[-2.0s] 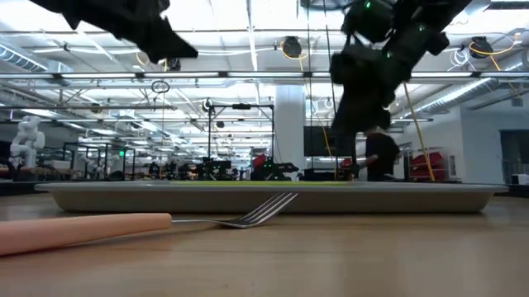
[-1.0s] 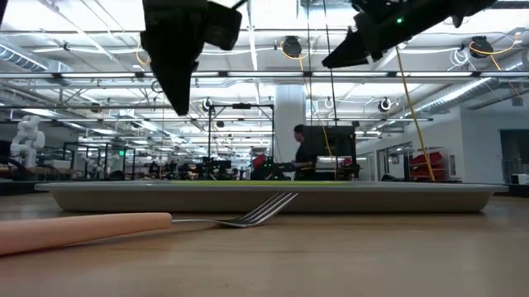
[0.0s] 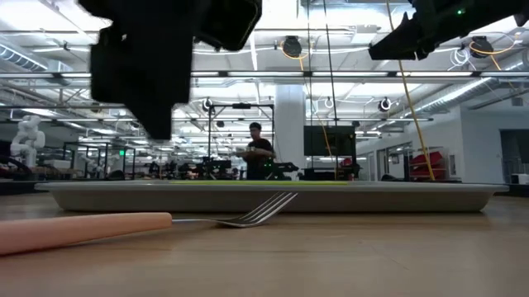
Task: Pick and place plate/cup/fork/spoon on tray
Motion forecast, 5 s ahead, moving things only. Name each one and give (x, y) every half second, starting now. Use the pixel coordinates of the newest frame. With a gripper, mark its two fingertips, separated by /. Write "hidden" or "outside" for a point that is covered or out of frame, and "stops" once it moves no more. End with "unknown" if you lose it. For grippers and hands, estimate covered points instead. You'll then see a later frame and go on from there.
fork with peach handle: (128, 226) (128, 226) (138, 225) (177, 158) (264, 66) (328, 14) (350, 8) (362, 15) (363, 27) (371, 54) (385, 83)
robot's left gripper: (162, 137)/(175, 104) (102, 230)/(106, 222) (123, 233)/(124, 232) (183, 188)/(185, 184) (315, 45)/(318, 43) (328, 3)/(332, 2) outside (362, 6)/(366, 5) (363, 9)/(374, 6) (300, 9)/(309, 10) outside
robot's right gripper: (369, 53)/(371, 58) (369, 54)/(371, 58) (371, 60)/(373, 63) (372, 60)/(374, 64) (373, 57)/(372, 62) outside/(379, 7) outside/(372, 8) outside/(356, 8) (358, 6)/(358, 7) (360, 48)/(360, 49) (367, 72)/(367, 74)

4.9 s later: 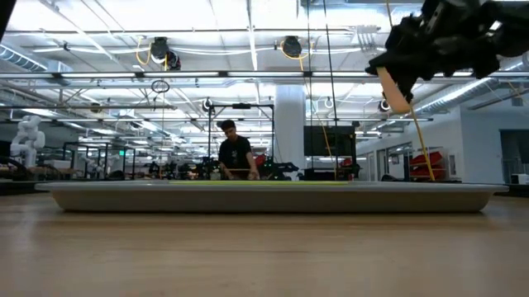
fork with peach handle: (384, 73) (397, 148) (399, 164) (401, 177) (403, 181) hidden hidden hidden hidden hidden hidden
robot's left gripper: outside outside outside/(255, 2) outside/(237, 3) outside outside (221, 2)/(229, 6) (228, 1)/(237, 4) (235, 29)/(244, 33) stops
robot's right gripper: (367, 66)/(367, 67) (368, 141)/(368, 142) (376, 171)/(376, 173) (378, 179)/(380, 183) (376, 179)/(381, 188) (373, 175)/(380, 187) (372, 133)/(366, 142) (371, 140)/(363, 140) (373, 182)/(363, 179) (364, 178)/(356, 175) (375, 194)/(366, 190)

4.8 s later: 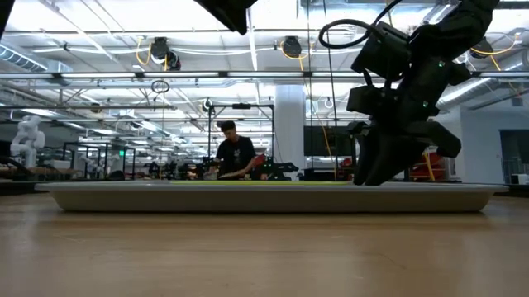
light grey tray: (271, 196) (271, 196) (271, 196) (277, 196) (284, 196) (289, 196) stops
lime green plate: (260, 186) (260, 186) (260, 186) (263, 186) (266, 186) (269, 186) (269, 186) (269, 186) (269, 186) (266, 180) (271, 182)
robot's right gripper: (370, 191)/(361, 187) (389, 201)/(382, 198) (401, 205)/(395, 202) (418, 200)/(409, 197) (396, 131)/(385, 129) (373, 170)/(365, 167) (367, 179)/(356, 175) (380, 174)/(366, 171) (382, 186)/(367, 183) (379, 203)/(365, 200) (377, 183)/(365, 181)

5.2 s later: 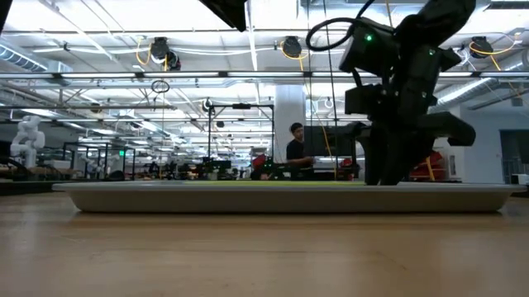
light grey tray: (289, 196) (289, 196) (309, 196) (315, 196) stops
robot's left gripper: (235, 27)/(243, 30) (235, 26)/(243, 30) (235, 26)/(243, 30) (235, 26)/(243, 30) (233, 26)/(241, 31) (233, 26)/(241, 31) (233, 26)/(241, 31) (234, 27)/(241, 31) (233, 26)/(241, 30) (227, 46)/(234, 51) (267, 72)/(273, 75)
robot's right gripper: (383, 194)/(371, 191) (405, 206)/(395, 204) (412, 191)/(405, 188) (359, 135)/(355, 132) (355, 185)/(350, 181) (370, 192)/(365, 188) (374, 183)/(368, 179) (357, 163)/(352, 160) (346, 154)/(346, 152) (346, 149)/(347, 148) (344, 146)/(346, 148)

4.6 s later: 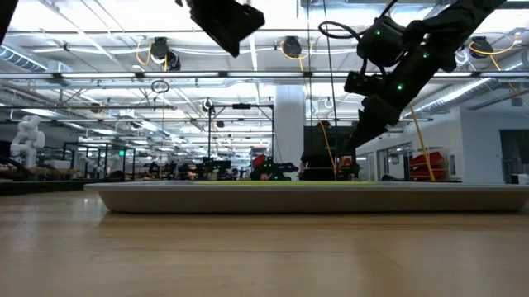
light grey tray: (316, 196) (316, 196) (316, 196) (316, 196) (309, 196) (301, 195) (297, 195) stops
lime green plate: (285, 186) (285, 186) (285, 186) (285, 186) (283, 186) (277, 186) (272, 186) stops
robot's left gripper: (229, 51)/(236, 56) (269, 81)/(274, 84) (206, 107)/(209, 105) (159, 160)/(161, 159) (144, 182)/(146, 184) (149, 178)/(150, 182) (153, 136)/(155, 136) (83, 39)/(81, 36) outside outside outside
robot's right gripper: (346, 149)/(348, 149) (341, 140)/(343, 142) (333, 89)/(336, 94) (332, 65)/(335, 70) (328, 50)/(331, 56) (326, 55)/(330, 60) (324, 52)/(327, 57) (323, 47)/(327, 53) stops

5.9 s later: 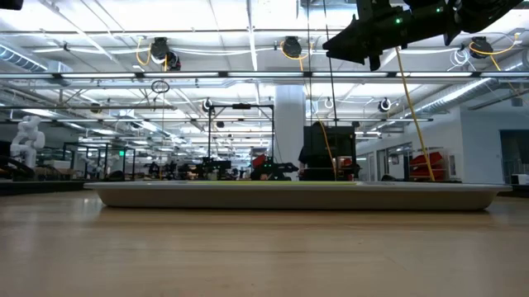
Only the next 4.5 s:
translucent purple cup: hidden (4, 66) (109, 100) (170, 125) (189, 129) (198, 132) (196, 143) (197, 148) (200, 149) (202, 149)
robot's left gripper: outside outside (121, 71)/(121, 71) (168, 93)/(168, 93) (187, 96)/(187, 96) (188, 105)/(188, 105) (190, 112)/(190, 112) (188, 123)/(188, 123) (192, 125)/(193, 125) (193, 125)/(194, 125)

